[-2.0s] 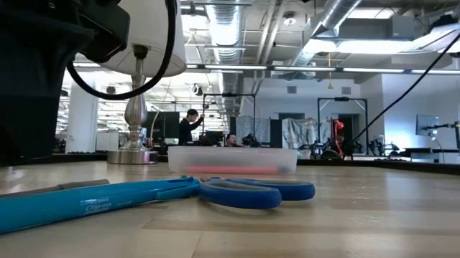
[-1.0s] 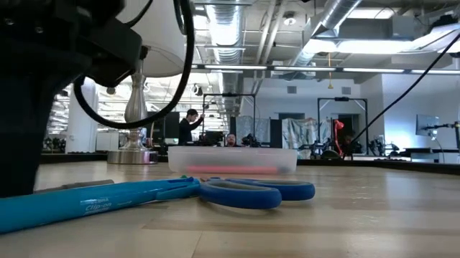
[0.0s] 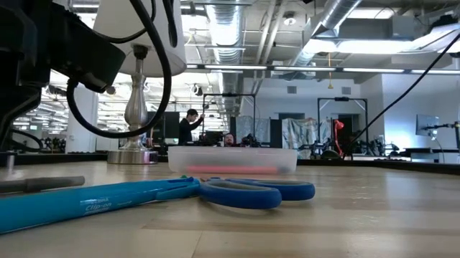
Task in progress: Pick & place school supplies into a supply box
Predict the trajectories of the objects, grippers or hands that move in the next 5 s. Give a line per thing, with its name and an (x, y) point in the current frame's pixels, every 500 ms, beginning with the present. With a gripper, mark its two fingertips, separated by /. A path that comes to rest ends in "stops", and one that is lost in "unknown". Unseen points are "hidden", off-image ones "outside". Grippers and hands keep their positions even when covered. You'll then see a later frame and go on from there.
gray pen: (4, 187) (9, 188) (81, 175) (184, 133) (225, 127) (230, 130) hidden hidden hidden hidden hidden
robot's left gripper: outside outside (98, 179)/(98, 179) (193, 133)/(193, 133) (233, 127)/(233, 127) (231, 130)/(232, 131) (223, 123)/(224, 124) (209, 64)/(208, 61) (155, 40)/(153, 34) (124, 41)/(120, 34) (122, 40)/(118, 32)
robot's right gripper: outside/(305, 3) outside/(304, 3) outside/(304, 3) outside/(305, 3) outside outside outside outside/(285, 0) (254, 24)/(259, 35) (250, 59)/(265, 75) (231, 93)/(257, 112)

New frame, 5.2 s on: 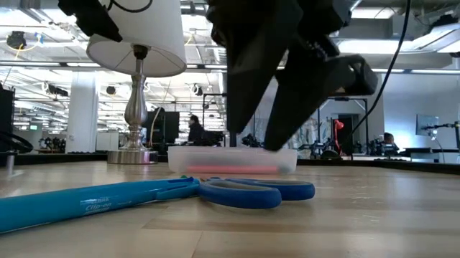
blue-handled scissors: (248, 191) (248, 191) (242, 194) (247, 193) (298, 192) (329, 191) (350, 186) (336, 159) (320, 134) (293, 131) (265, 129)
robot's right gripper: (240, 128)/(271, 145) (239, 154)/(281, 168) (227, 166)/(265, 178) (255, 211)/(291, 215) (326, 221)/(340, 218) (378, 218)/(388, 213) (372, 201)/(380, 197) (353, 167)/(360, 164) (348, 133)/(352, 131) (300, 119)/(302, 116) (277, 125)/(276, 123)

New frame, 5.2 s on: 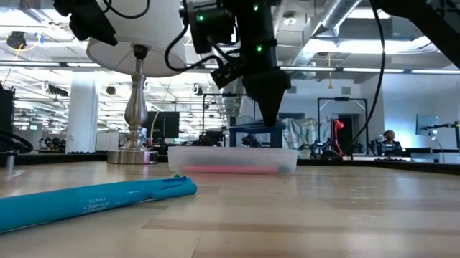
blue-handled scissors: (254, 128) (258, 137) (262, 145) hidden hidden hidden hidden hidden hidden hidden hidden
robot's left gripper: (117, 44)/(115, 35) (117, 44)/(115, 35) (118, 44)/(116, 36) (116, 43)/(114, 33) (125, 42)/(127, 27) (144, 66)/(151, 50) (163, 85)/(169, 68) (130, 130)/(138, 121) (123, 138)/(138, 127) (122, 143)/(143, 129) (115, 177)/(132, 169)
robot's right gripper: (272, 128)/(271, 126) (266, 135)/(265, 134) (274, 147)/(273, 145) (272, 138)/(271, 135) (264, 42)/(266, 45) (327, 22)/(329, 27) (353, 21)/(352, 28) (355, 17)/(354, 23) stops

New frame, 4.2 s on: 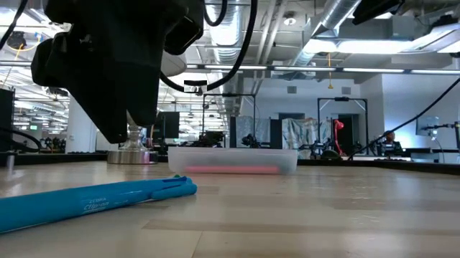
turquoise pen: (85, 201) (85, 201) (85, 201) (77, 200) (45, 193) (46, 189) (50, 188) (74, 175) (192, 128) (234, 127) (232, 134)
robot's left gripper: (121, 140)/(142, 125) (129, 149)/(147, 137) (121, 178)/(138, 171) (92, 202)/(104, 203) (46, 198)/(53, 206) (28, 204)/(36, 207) (55, 202)/(53, 205) (90, 190)/(86, 192) (206, 123)/(206, 123) (239, 126)/(240, 127) (234, 130)/(235, 132)
robot's right gripper: (355, 17)/(354, 23) (355, 17)/(354, 23) (356, 18)/(355, 24) (357, 20)/(356, 26) (357, 20)/(356, 26) (357, 20)/(356, 26) (357, 20)/(356, 26) (357, 21)/(356, 26) (355, 21)/(354, 26) (352, 18)/(352, 24) (346, 27)/(346, 31)

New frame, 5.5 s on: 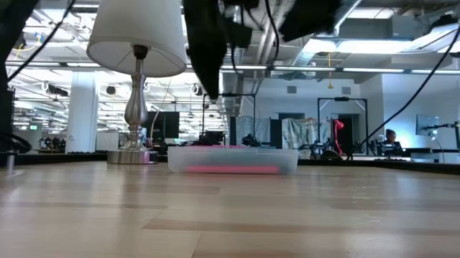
translucent supply box with pink lid: (232, 160) (232, 160) (232, 160) (232, 160) (232, 160) (232, 160) (233, 160) (242, 160) (263, 160) (284, 163) (298, 166)
robot's left gripper: (213, 103)/(214, 102) (196, 41)/(196, 37) (178, 25)/(179, 23) (175, 25)/(176, 24) (175, 25)/(177, 24) (175, 25)/(177, 24) (176, 25)/(177, 24) (176, 25)/(177, 24) (176, 24)/(178, 24) (178, 26)/(179, 25) (201, 44)/(199, 41)
robot's right gripper: (282, 35)/(285, 41) (233, 86)/(239, 92) (221, 126)/(230, 130) (226, 141)/(235, 144) (227, 143)/(237, 145) (234, 147)/(244, 149) (236, 149)/(245, 151) (255, 157)/(262, 157) (279, 164)/(283, 163) (309, 167)/(308, 165) (318, 138)/(312, 136)

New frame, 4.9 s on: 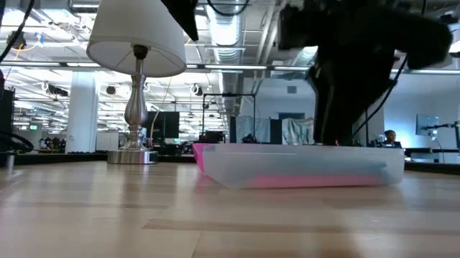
translucent supply box with pink lid: (298, 166) (298, 166) (298, 166) (298, 166) (296, 166) (292, 166) (285, 167) (267, 167) (237, 168) (230, 167) (219, 166)
robot's left gripper: (196, 39)/(195, 37) (224, 96)/(218, 93) (220, 138)/(211, 137) (222, 149)/(215, 148) (215, 149)/(208, 147) (202, 169)/(194, 169) (196, 171)/(190, 171) (180, 174)/(175, 174) (159, 177)/(148, 177) (199, 139)/(187, 140) (164, 171)/(150, 171)
robot's right gripper: (323, 146)/(316, 144) (303, 75)/(309, 81) (352, 59)/(364, 73) (442, 105)/(445, 117) (403, 181)/(415, 181) (400, 185)/(412, 185) (387, 178)/(399, 174) (377, 172)/(386, 166) (361, 170)/(370, 164) (360, 167)/(367, 161) (366, 167)/(371, 160)

